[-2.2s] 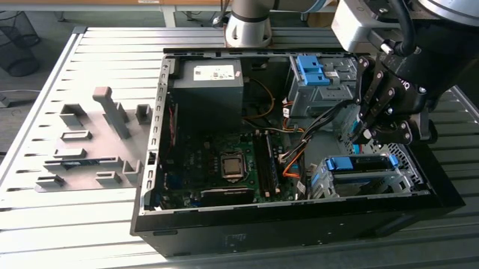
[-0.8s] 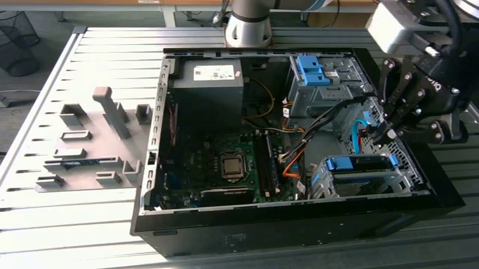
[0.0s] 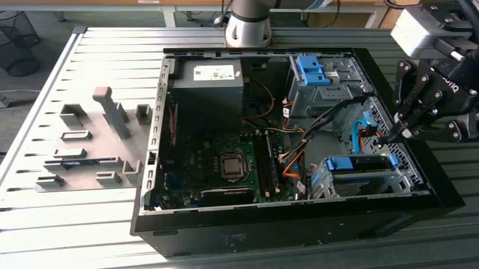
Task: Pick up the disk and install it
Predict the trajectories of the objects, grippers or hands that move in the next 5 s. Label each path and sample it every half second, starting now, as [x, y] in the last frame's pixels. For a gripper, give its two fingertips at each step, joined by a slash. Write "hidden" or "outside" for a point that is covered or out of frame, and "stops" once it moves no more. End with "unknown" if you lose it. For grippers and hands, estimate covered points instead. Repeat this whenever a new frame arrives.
gripper: [397, 136]/[397, 136] [392, 131]/[392, 132] [391, 132]/[391, 132] [390, 133]/[391, 133] [388, 131]/[390, 135] [385, 132]/[388, 136] [384, 131]/[387, 136] [383, 130]/[388, 138] [382, 132]/[387, 139] stops

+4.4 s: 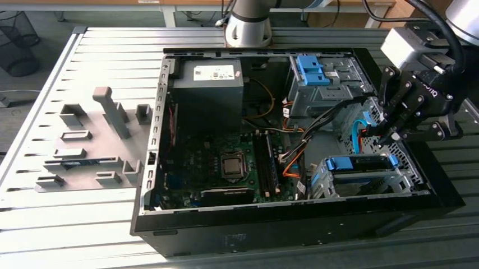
gripper: [382, 132]/[387, 140] [383, 135]/[385, 138] [383, 135]/[385, 138] [383, 135]/[385, 138] [383, 135]/[385, 138] [379, 135]/[381, 138] [378, 138]/[380, 141] [378, 142]/[380, 145] stops

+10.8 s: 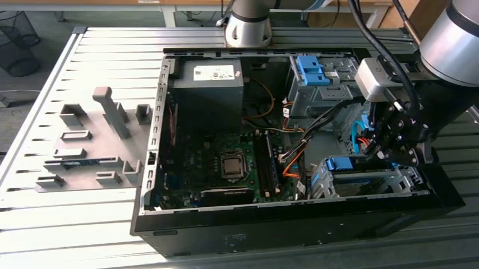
gripper: [374, 152]/[375, 156] [374, 152]/[375, 156] [376, 147]/[379, 155] [378, 146]/[380, 151] [379, 148]/[379, 149] [380, 148]/[380, 148] [380, 147]/[380, 148] [380, 147]/[380, 148] [382, 145]/[382, 145] [383, 142]/[383, 142] [376, 142]/[376, 142]

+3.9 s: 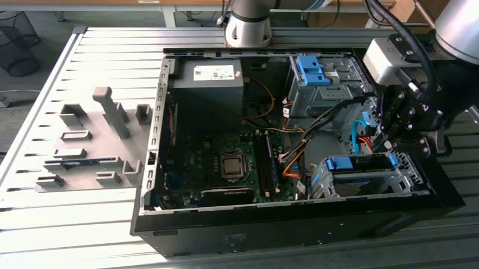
gripper: [381, 146]/[381, 146] [384, 141]/[384, 142] [377, 142]/[377, 142] [377, 139]/[377, 140] [379, 136]/[379, 137] [379, 136]/[379, 137] [378, 136]/[378, 137] [378, 136]/[378, 137] [378, 136]/[378, 137] [379, 133]/[379, 133] [377, 130]/[377, 130]

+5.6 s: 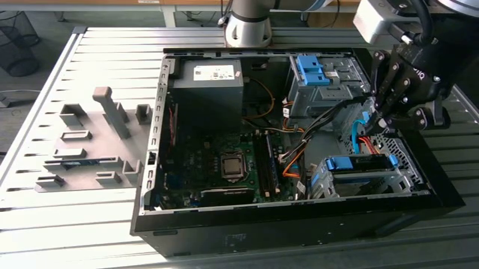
gripper: [376, 127]/[376, 127] [375, 126]/[376, 127] [375, 127]/[376, 127] [375, 126]/[375, 127] [374, 125]/[375, 125] [370, 118]/[374, 125] [370, 119]/[374, 126] [369, 122]/[373, 129] [367, 123]/[371, 130] [366, 126]/[370, 133] [367, 130]/[368, 132]

